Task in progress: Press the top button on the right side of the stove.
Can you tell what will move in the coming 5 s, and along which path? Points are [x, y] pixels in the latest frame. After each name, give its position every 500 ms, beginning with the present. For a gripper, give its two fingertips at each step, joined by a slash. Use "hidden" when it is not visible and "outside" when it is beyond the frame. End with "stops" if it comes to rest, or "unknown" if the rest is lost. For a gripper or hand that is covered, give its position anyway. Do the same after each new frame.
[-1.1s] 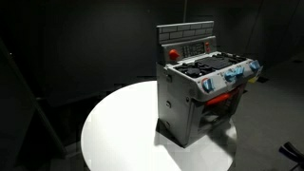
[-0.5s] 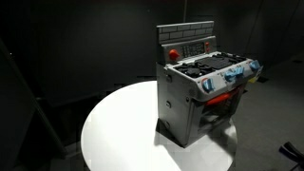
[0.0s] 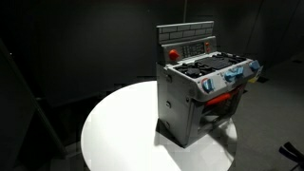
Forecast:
black robot gripper: outside [269, 38]/[288, 35] [241, 40]/[258, 38] [230, 42]/[247, 39] [219, 43]/[236, 41] [211, 44]/[227, 42] [210, 45]/[226, 43] [209, 45]/[225, 43] [209, 45]/[224, 44] [216, 46]/[232, 45] [234, 49]/[251, 46]

